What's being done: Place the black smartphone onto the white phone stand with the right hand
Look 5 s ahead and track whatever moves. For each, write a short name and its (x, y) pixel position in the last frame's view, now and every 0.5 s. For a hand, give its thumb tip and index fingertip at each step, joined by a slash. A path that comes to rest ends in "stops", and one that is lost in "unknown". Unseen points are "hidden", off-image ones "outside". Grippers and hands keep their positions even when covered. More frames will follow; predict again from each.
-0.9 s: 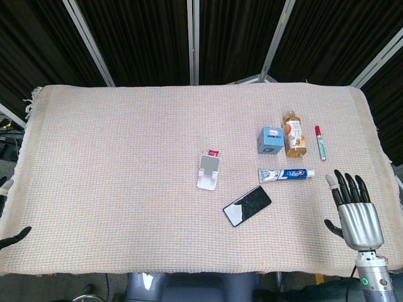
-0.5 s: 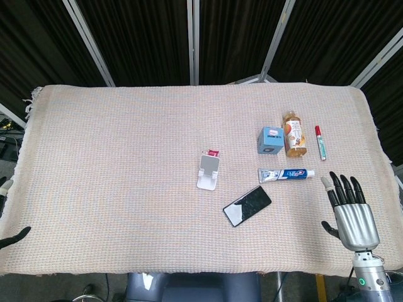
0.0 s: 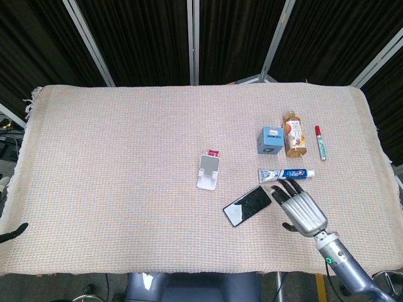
black smartphone: (247, 206) (247, 206) (247, 206) (247, 206) (246, 202) (237, 178) (213, 155) (208, 160) (213, 157) (213, 159) (212, 160)
left robot hand: (27, 224)/(9, 178) (29, 223)/(11, 177) (30, 222)/(13, 177) (30, 222)/(13, 177) (30, 222)/(13, 176) (29, 221)/(11, 176) (21, 220)/(1, 175) (21, 219)/(1, 174) (21, 219)/(1, 174) stops
right robot hand: (283, 225)/(269, 190) (263, 218)/(246, 195) (250, 214)/(231, 198) (249, 214)/(231, 200) (249, 211)/(230, 198) (242, 185)/(219, 176) (225, 160)/(198, 156) (222, 160)/(193, 158) (226, 157)/(198, 154) (226, 159)/(198, 157) (225, 159)/(195, 158)

